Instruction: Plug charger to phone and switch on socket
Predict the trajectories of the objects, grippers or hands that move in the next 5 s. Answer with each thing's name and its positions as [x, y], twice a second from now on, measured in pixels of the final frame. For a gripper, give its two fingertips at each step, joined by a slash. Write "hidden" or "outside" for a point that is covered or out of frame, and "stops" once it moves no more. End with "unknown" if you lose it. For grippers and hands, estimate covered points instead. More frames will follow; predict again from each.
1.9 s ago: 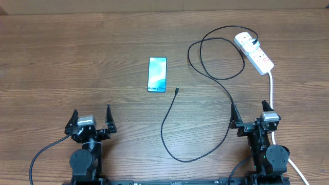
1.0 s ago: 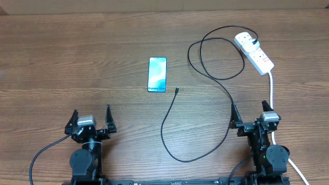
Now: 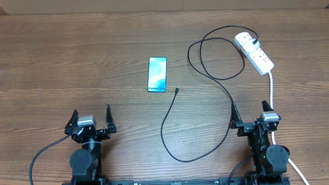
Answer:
robot's left gripper: [77, 111]/[106, 107] [77, 111]/[106, 107] [77, 111]/[106, 107] [77, 111]/[106, 107] [89, 108]/[116, 108] [108, 102]/[125, 116] [81, 98]/[106, 109] [86, 81]/[117, 81] [128, 85]/[157, 92] [146, 89]/[172, 99] [150, 95]/[175, 103]

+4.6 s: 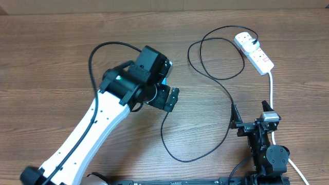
robot's left gripper: [147, 91]/[174, 100] [151, 94]/[176, 103] [151, 96]/[177, 100] [146, 94]/[173, 99] [151, 82]/[177, 85] [143, 70]/[169, 68] [135, 66]/[160, 62] [135, 65]/[160, 60] [139, 62]/[164, 60] [143, 65]/[167, 64] [144, 76]/[168, 77]

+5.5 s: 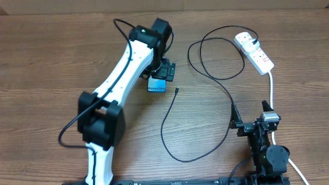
robot's left gripper: [143, 76]/[168, 80] [148, 74]/[171, 76] [145, 67]/[168, 66] [146, 67]/[169, 67] [146, 70]/[168, 70] [146, 70]/[168, 70] [146, 70]/[168, 70] [146, 69]/[169, 69] [146, 69]/[169, 69] [146, 73]/[168, 73] [146, 73]/[168, 73]

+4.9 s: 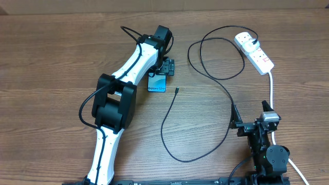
Galaxy smartphone with blue screen: [157, 75] [157, 75] [157, 75] [157, 75] [157, 75] [157, 75] [158, 75] [157, 77] [157, 79] [161, 77] [165, 76]
robot's left gripper: [146, 73]/[168, 73] [146, 74]/[168, 74] [147, 74]/[167, 75] [148, 74]/[166, 75] [148, 74]/[166, 75] [149, 74]/[165, 75] [150, 74]/[164, 75] [149, 76]/[163, 77] [148, 80]/[162, 78] [155, 82]/[165, 73] [161, 80]/[170, 70]

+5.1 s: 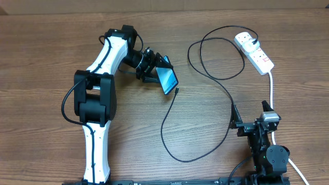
Galaxy smartphone with blue screen: [166, 76] [160, 79] [155, 79] [150, 80] [148, 80] stops
robot's left gripper: [162, 80]/[170, 70] [155, 82]/[165, 74] [142, 82]/[154, 77] [141, 81]/[155, 80] [137, 80]/[155, 79] [133, 80]/[155, 79] [135, 79]/[156, 77] [137, 80]/[156, 78] [138, 81]/[154, 79] stops

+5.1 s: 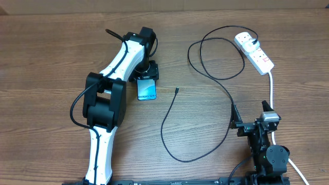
Galaxy smartphone with blue screen: [147, 82] [149, 80] [151, 79] [159, 74] [166, 62] [168, 52] [166, 48] stops
robot's left gripper: [138, 83]/[154, 82] [139, 85]/[154, 84] [143, 78]/[158, 76] [152, 77]/[166, 69] [165, 66]/[172, 52] [166, 56]/[167, 39] stops
robot's right gripper: [234, 105]/[262, 102] [234, 105]/[262, 102] [234, 105]/[262, 102] [234, 105]/[262, 102] [234, 105]/[262, 102] [234, 105]/[262, 102] [209, 135]/[221, 111] [225, 126]/[241, 102] [206, 74]/[220, 69] [178, 72]/[208, 72] [164, 56]/[187, 57]

